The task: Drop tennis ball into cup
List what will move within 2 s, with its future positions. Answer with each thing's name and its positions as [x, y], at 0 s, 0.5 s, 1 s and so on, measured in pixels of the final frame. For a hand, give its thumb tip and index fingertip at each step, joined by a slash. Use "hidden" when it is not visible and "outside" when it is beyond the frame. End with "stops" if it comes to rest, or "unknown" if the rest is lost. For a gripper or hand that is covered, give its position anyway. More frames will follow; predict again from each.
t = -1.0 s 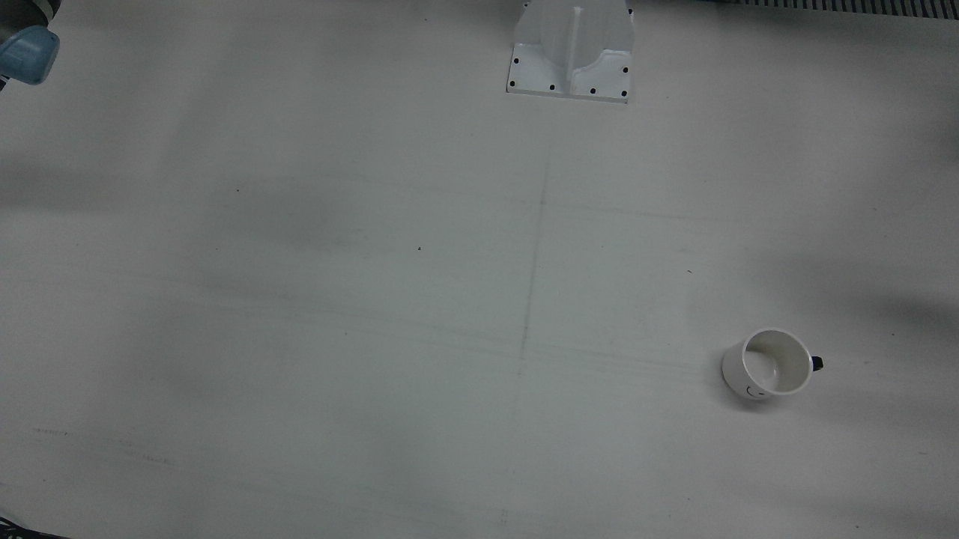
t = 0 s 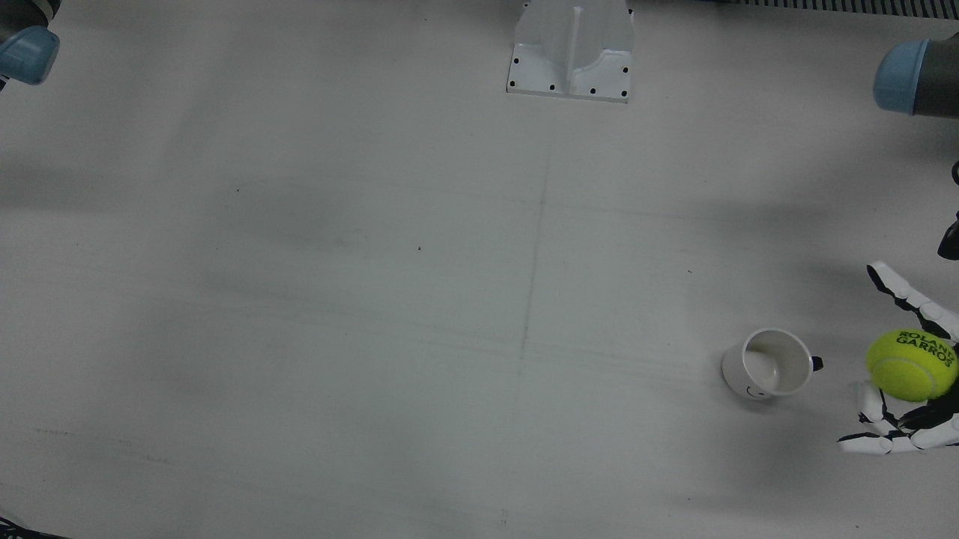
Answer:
yellow tennis ball: [913, 365] [856, 347] [834, 350] [821, 360] [807, 369]
five-fingered robot hand: [872, 266]/[841, 443] [825, 257]/[791, 426] [814, 257]/[797, 433] [812, 259]/[816, 447] [811, 262]/[836, 460]

